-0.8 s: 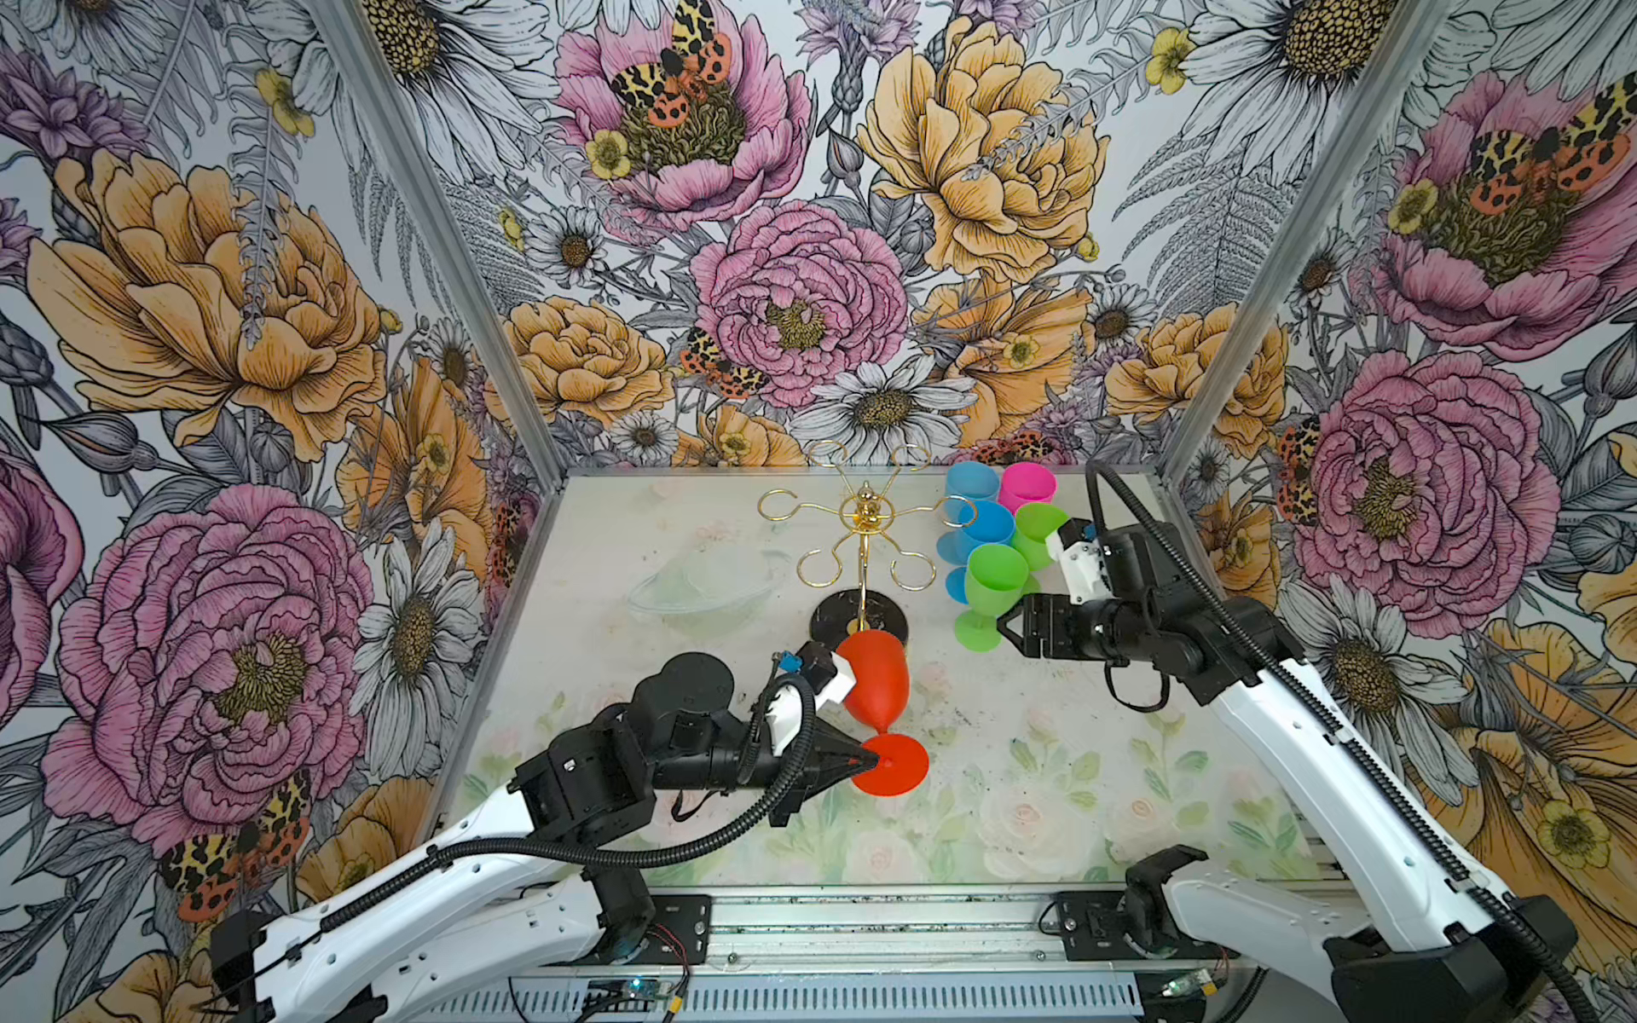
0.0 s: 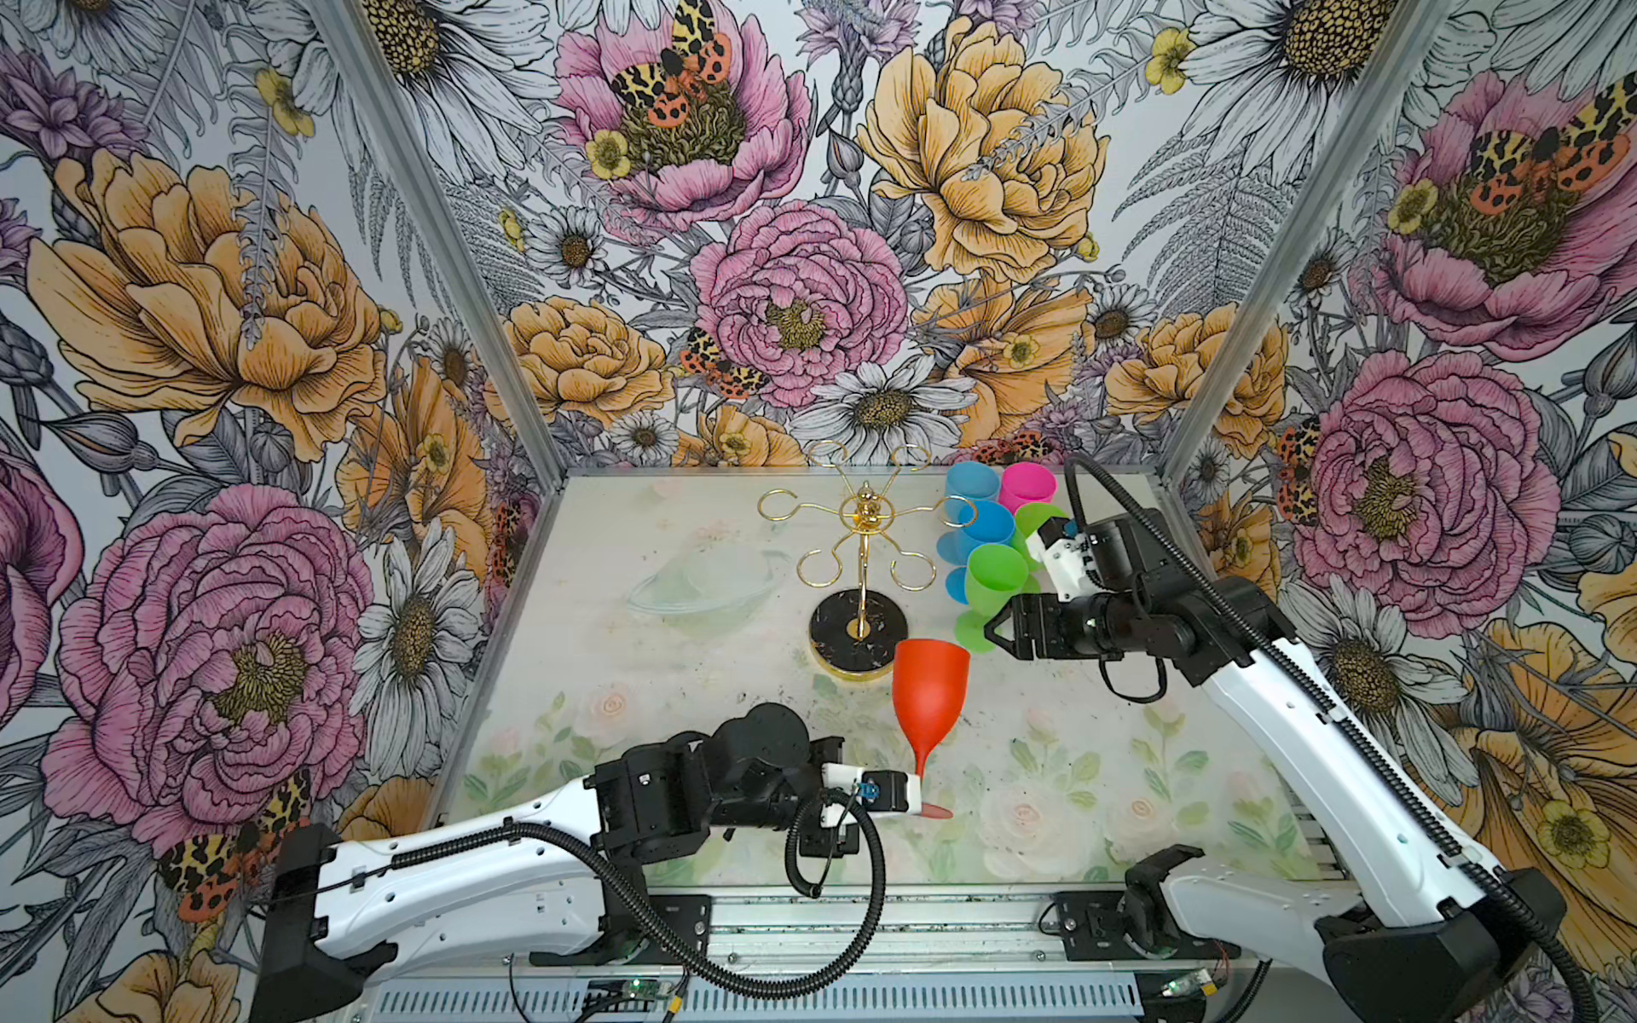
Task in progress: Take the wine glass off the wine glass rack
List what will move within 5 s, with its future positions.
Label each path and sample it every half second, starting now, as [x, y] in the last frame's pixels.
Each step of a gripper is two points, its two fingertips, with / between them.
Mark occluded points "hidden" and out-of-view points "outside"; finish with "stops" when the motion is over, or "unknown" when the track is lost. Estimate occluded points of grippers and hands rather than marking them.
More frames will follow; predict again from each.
red plastic wine glass: [929, 714] [934, 721] [931, 703] [931, 693] [934, 686] [936, 680] [994, 651] [1054, 644] [1067, 622] [1055, 608] [1049, 600]
robot's left gripper: [905, 799]/[905, 803] [900, 799]/[899, 803] [895, 779]/[895, 781] [894, 763]/[893, 765] [891, 758]/[890, 761] [896, 743]/[887, 770] [879, 702]/[903, 772] [794, 652]/[860, 699] [744, 648]/[817, 680] [706, 657]/[781, 679] [707, 653]/[782, 675]
robot's right gripper: [987, 632]/[1032, 632] [976, 630]/[1016, 630] [963, 637]/[995, 639] [963, 644]/[981, 646] [967, 647]/[971, 647] [975, 645]/[977, 645] [1035, 620]/[1037, 619] [1100, 620]/[1103, 620] [1111, 604]/[1113, 604] [1097, 588]/[1099, 588] [1089, 578]/[1091, 578]

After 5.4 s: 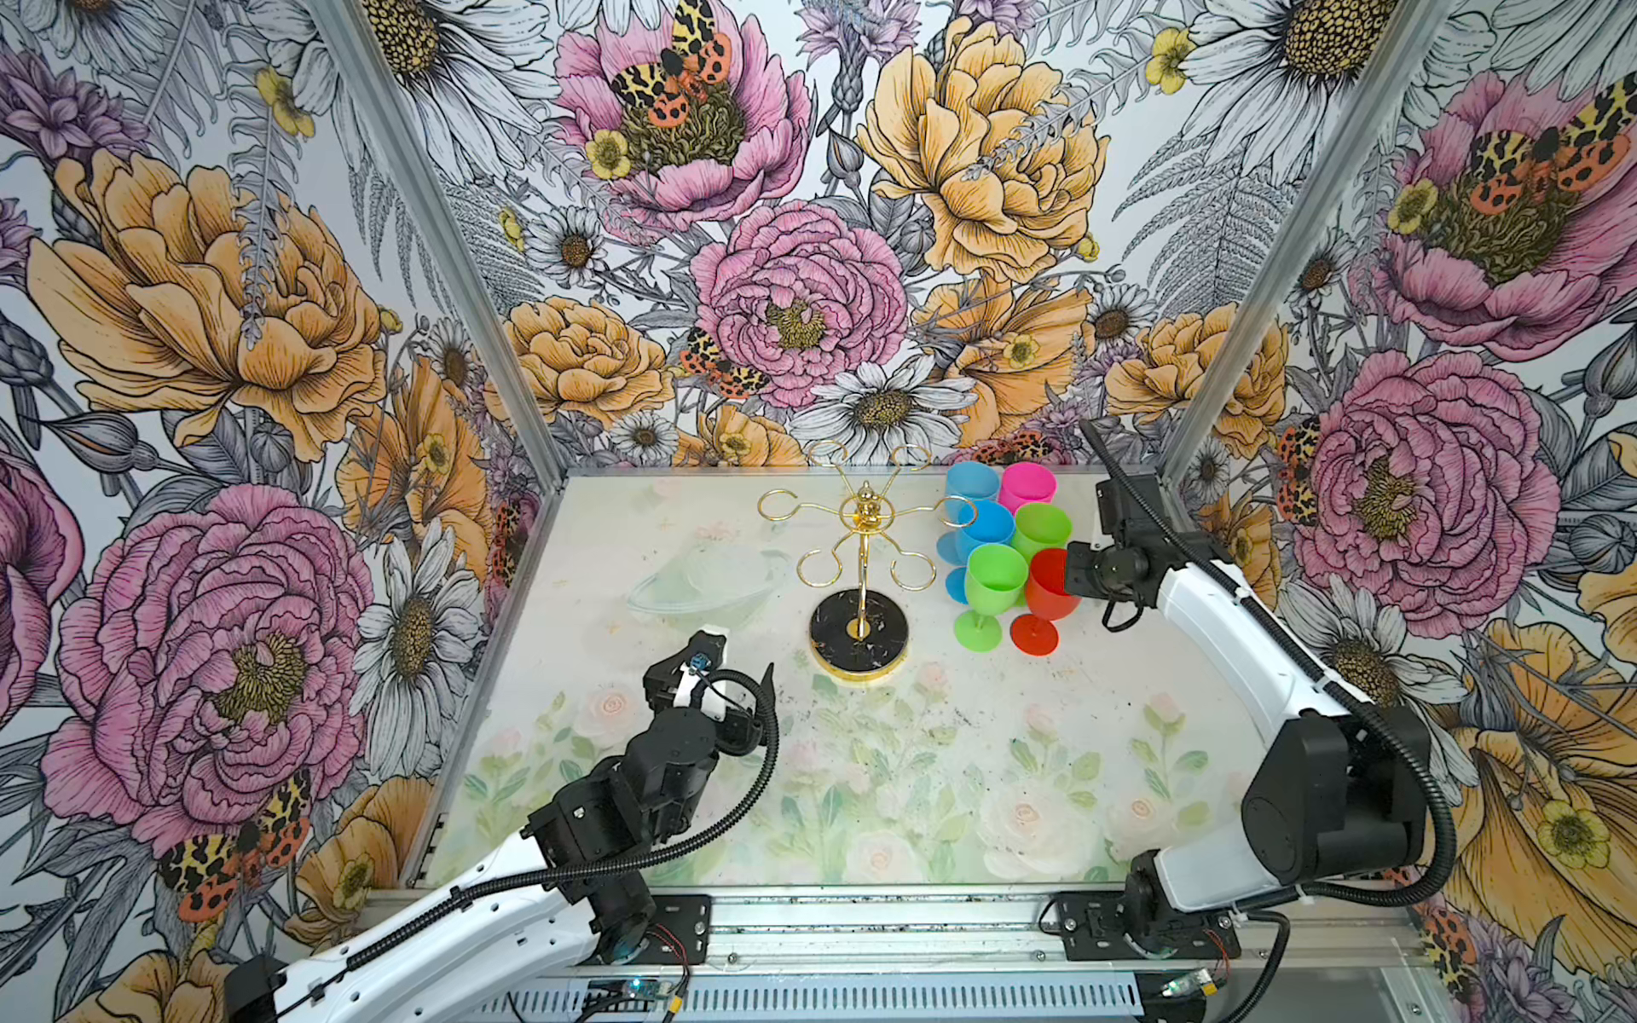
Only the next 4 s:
robot's left gripper: [694, 648]/[770, 667] [646, 635]/[724, 640] [601, 608]/[676, 598] [621, 604]/[689, 598] [629, 595]/[695, 593] [620, 595]/[684, 591] stops
robot's right gripper: [1078, 574]/[1095, 577] [1095, 544]/[1144, 553] [1138, 553]/[1199, 571] [1120, 580]/[1181, 601] [1104, 585]/[1167, 606] [1096, 587]/[1162, 606] stops

